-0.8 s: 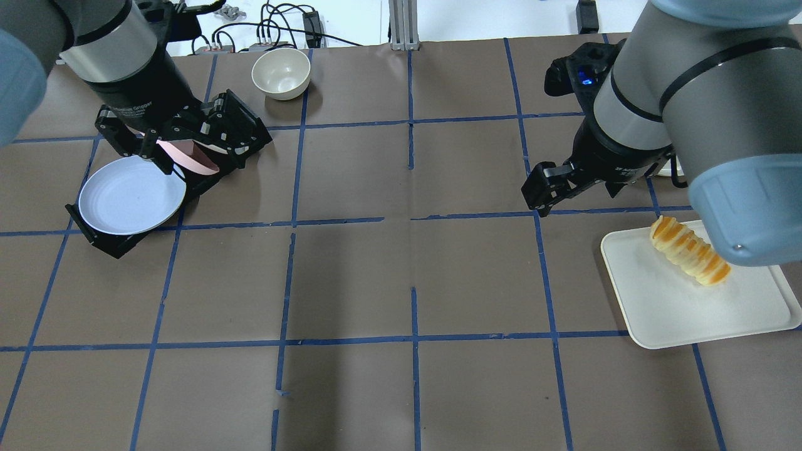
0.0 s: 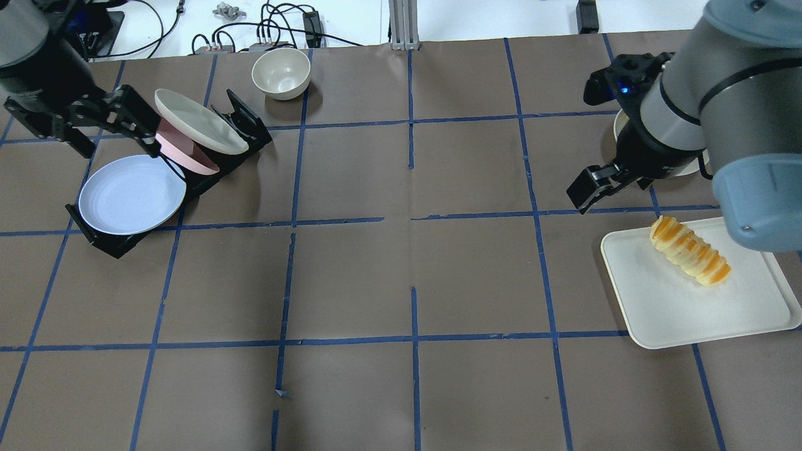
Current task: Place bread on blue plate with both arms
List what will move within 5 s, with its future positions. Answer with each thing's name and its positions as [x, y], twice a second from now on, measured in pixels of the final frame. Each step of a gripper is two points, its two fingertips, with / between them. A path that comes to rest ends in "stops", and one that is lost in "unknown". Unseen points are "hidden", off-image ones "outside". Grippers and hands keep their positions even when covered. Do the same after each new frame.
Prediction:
blue plate: [132, 194] [132, 194] [132, 194] [132, 194] [132, 194] [132, 194] [128, 192] [102, 192] [98, 190] [152, 180] [206, 169]
golden bread roll: [689, 251] [689, 251] [689, 251] [689, 251] [698, 247] [708, 243] [685, 239] [651, 242] [633, 249] stops
robot's left gripper: [93, 154]/[154, 153] [15, 149]/[66, 148] [18, 152]/[55, 148] [60, 185]/[87, 176] [83, 202]/[106, 191] [97, 201]/[109, 195] [96, 192]/[98, 191] [69, 185]/[72, 184] [13, 184]/[16, 183] [21, 172]/[25, 171] [147, 157]/[152, 156]
robot's right gripper: [580, 207]/[636, 186] [610, 223]/[654, 199] [640, 226]/[677, 204] [651, 240]/[686, 222] [661, 255]/[676, 247] [676, 228]/[681, 226] [668, 209]/[675, 208] [605, 214]/[613, 213] [599, 217]/[606, 216] stops

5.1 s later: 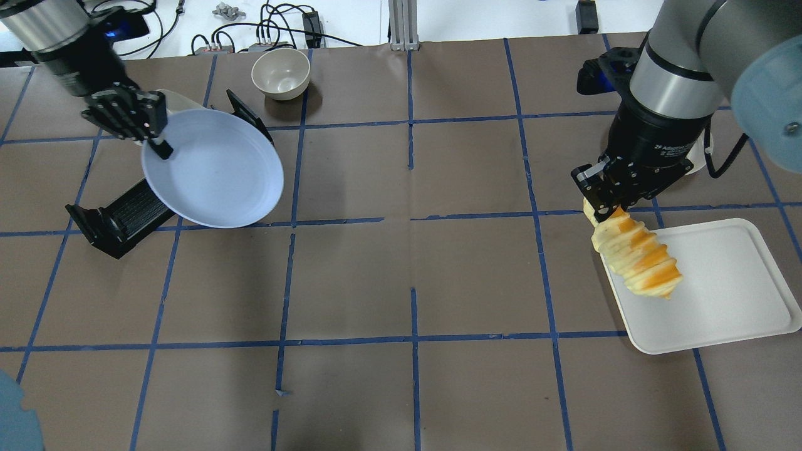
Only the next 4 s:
blue plate: [213, 168] [326, 178] [397, 188] [420, 199] [422, 211] stops
golden bread roll: [634, 252] [634, 252] [628, 249] [594, 238] [532, 218] [478, 192] [444, 203] [436, 205] [435, 204]
robot's left gripper: [166, 156]/[171, 155] [291, 165]/[296, 165] [368, 179]/[373, 179] [378, 191]/[382, 190] [365, 192]/[378, 191] [283, 166]/[329, 160] [214, 147]/[271, 146] [166, 131]/[232, 128] [165, 141]/[230, 137]
robot's right gripper: [600, 220]/[608, 219] [601, 221]/[608, 220] [599, 223]/[606, 221] [568, 204]/[574, 202] [506, 192]/[512, 191] [461, 171]/[466, 170] [421, 182]/[430, 178] [410, 187]/[444, 176] [431, 151]/[476, 139]

